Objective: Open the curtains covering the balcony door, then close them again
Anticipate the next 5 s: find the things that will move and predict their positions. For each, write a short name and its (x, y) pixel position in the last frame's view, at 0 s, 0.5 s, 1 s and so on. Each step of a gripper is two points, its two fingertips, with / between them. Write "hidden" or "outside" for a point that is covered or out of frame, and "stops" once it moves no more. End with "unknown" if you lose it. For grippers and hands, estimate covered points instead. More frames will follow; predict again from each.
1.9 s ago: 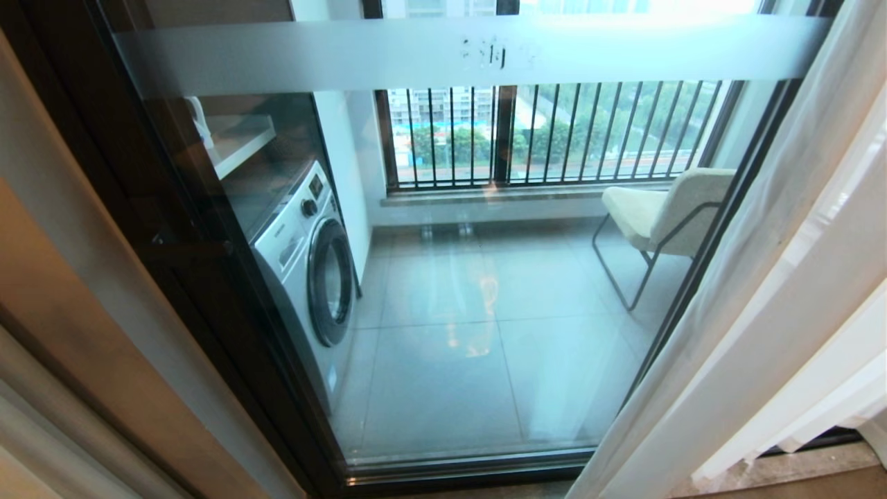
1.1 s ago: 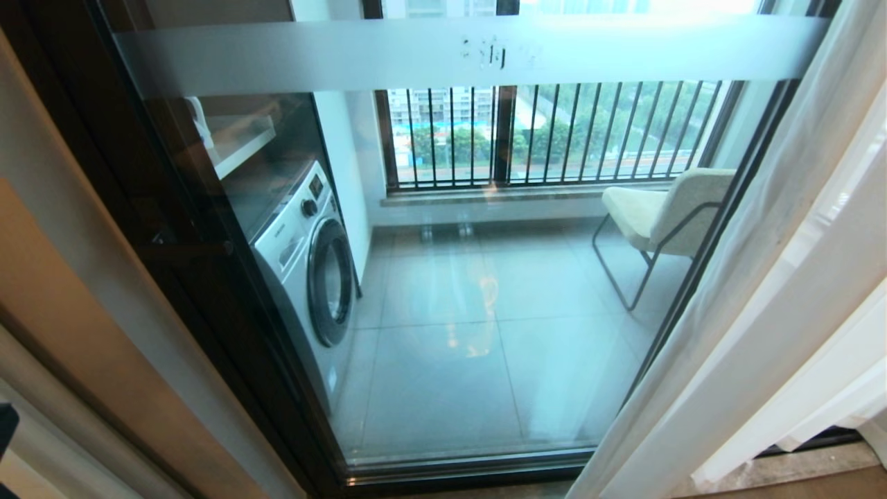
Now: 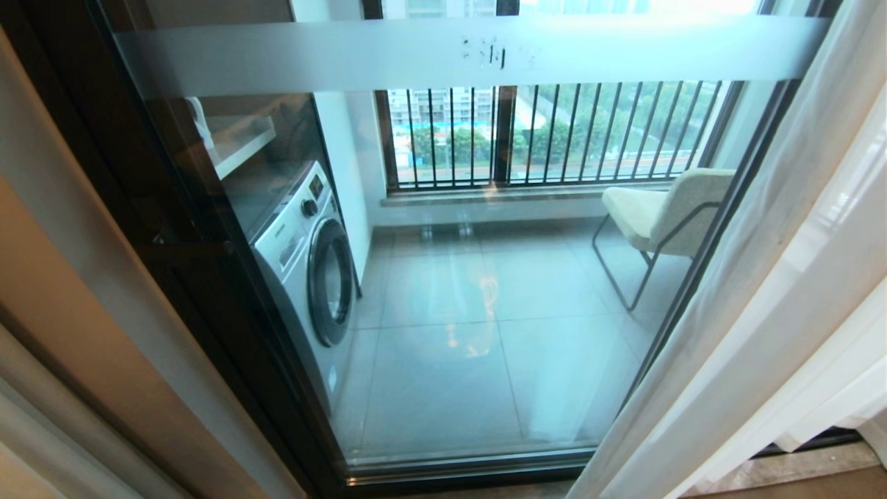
white sheer curtain: (787, 298) (787, 298) (787, 298) (786, 296) (761, 270) (724, 241) stops

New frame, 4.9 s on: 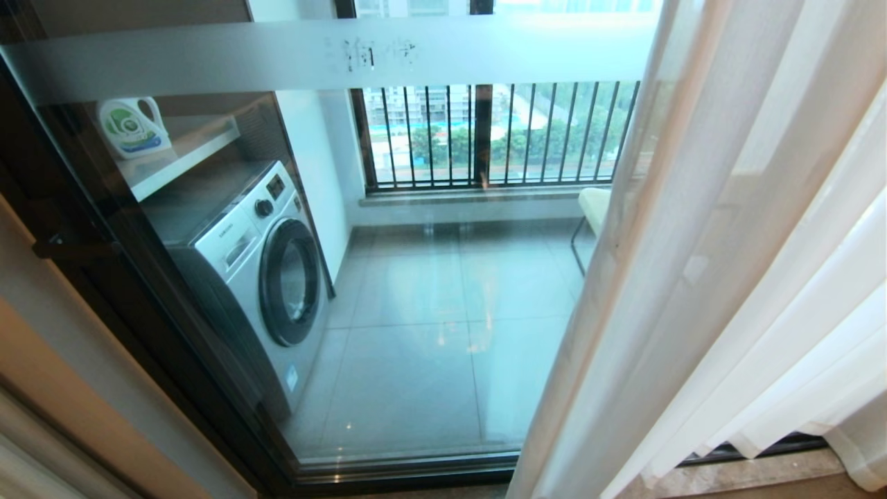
right gripper: outside outside outside (759, 253)/(762, 240) (723, 281)/(723, 240) (664, 278)/(684, 229) (628, 227)/(674, 187) (600, 187)/(664, 155) (581, 175)/(654, 146) (580, 169)/(655, 142) (575, 157)/(657, 133)

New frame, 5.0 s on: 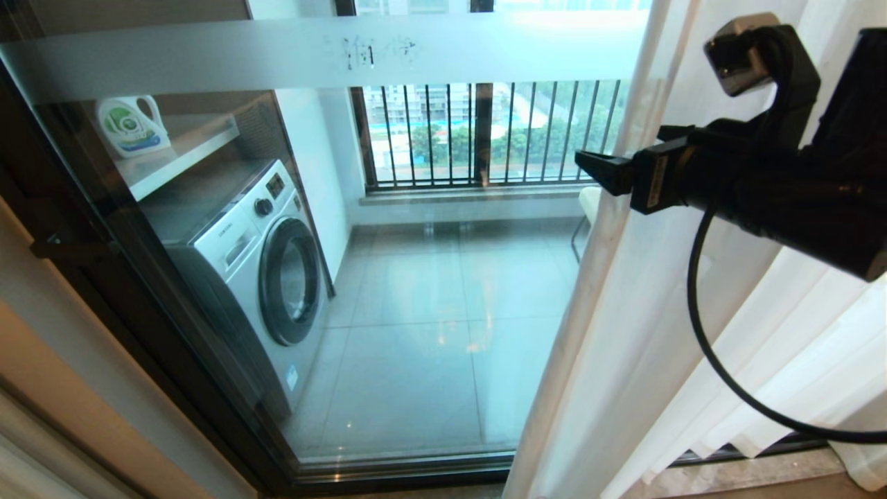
white sheer curtain: (725, 243) (726, 243) (725, 243) (725, 243) (727, 244) (731, 246) (738, 249) (743, 252) (747, 254) (753, 258) (762, 264)
right gripper: (575, 157)/(657, 133) (565, 154)/(660, 132) (570, 150)/(657, 130) (580, 150)/(643, 138) (610, 143)/(629, 141) (648, 138)/(656, 137) (678, 126)/(686, 124) (703, 109)/(710, 106) (719, 103)/(726, 101) (736, 108)/(742, 105) (752, 120)/(758, 116)

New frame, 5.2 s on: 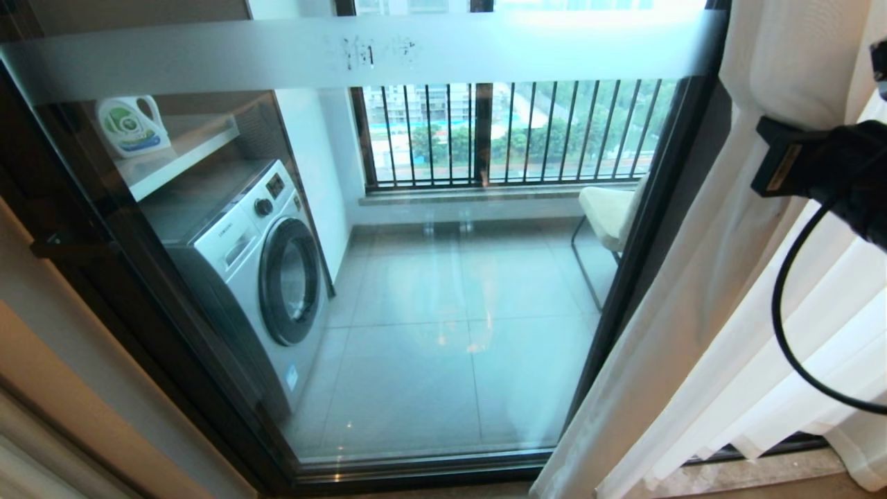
white sheer curtain: (765, 266) (772, 272) (777, 277) (776, 278) (777, 279) (774, 277) (763, 269) (755, 263) (748, 256) (736, 251) (713, 246)
right gripper: (758, 125)/(764, 121) (774, 127)/(780, 122) (785, 131)/(792, 125) (780, 128)/(787, 122) (780, 130)/(787, 125) (779, 131)/(785, 126) (776, 130)/(783, 125) (783, 131)/(789, 125) (789, 131)/(796, 126) (795, 128)/(802, 122) (800, 117)/(807, 112)

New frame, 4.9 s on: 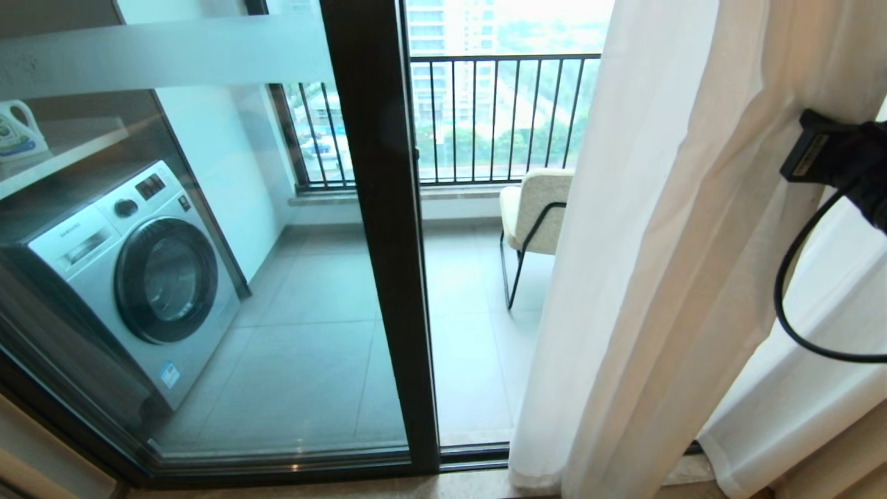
white sheer curtain: (718, 247) (684, 239) (655, 234) (616, 233) (593, 233) (570, 233) (592, 235) (613, 236) (612, 236) (600, 236) (610, 236)
right gripper: (800, 118)/(807, 112) (800, 113)/(807, 107) (800, 111)/(807, 106) (814, 109)/(821, 102) (804, 111)/(811, 105) (800, 111)/(807, 105) (797, 113)/(804, 108) (797, 113)/(803, 108) (790, 108)/(797, 103) (794, 95)/(801, 89) (825, 91)/(832, 86)

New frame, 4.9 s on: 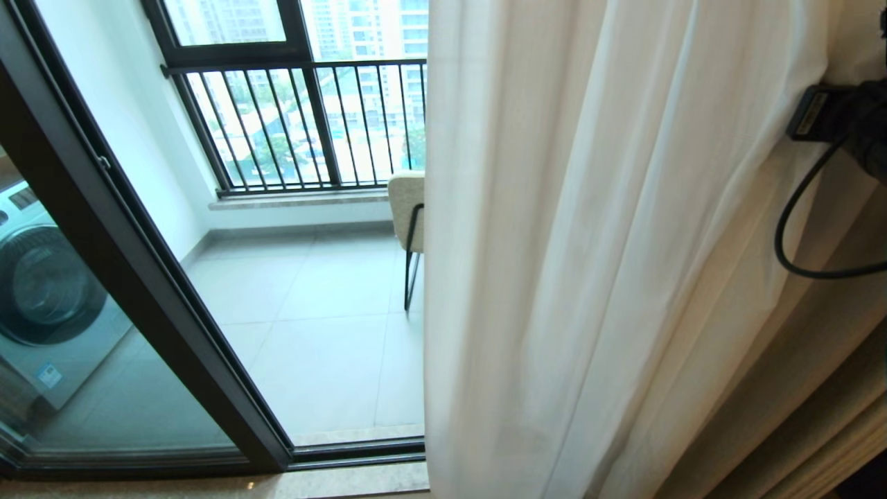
white sheer curtain: (604, 236) (625, 236) (649, 236) (663, 240) (682, 244) (701, 251) (717, 258) (729, 263) (738, 268) (743, 272) (735, 266)
right gripper: (812, 91)/(819, 86) (858, 90)/(865, 85) outside outside outside outside outside outside outside outside outside

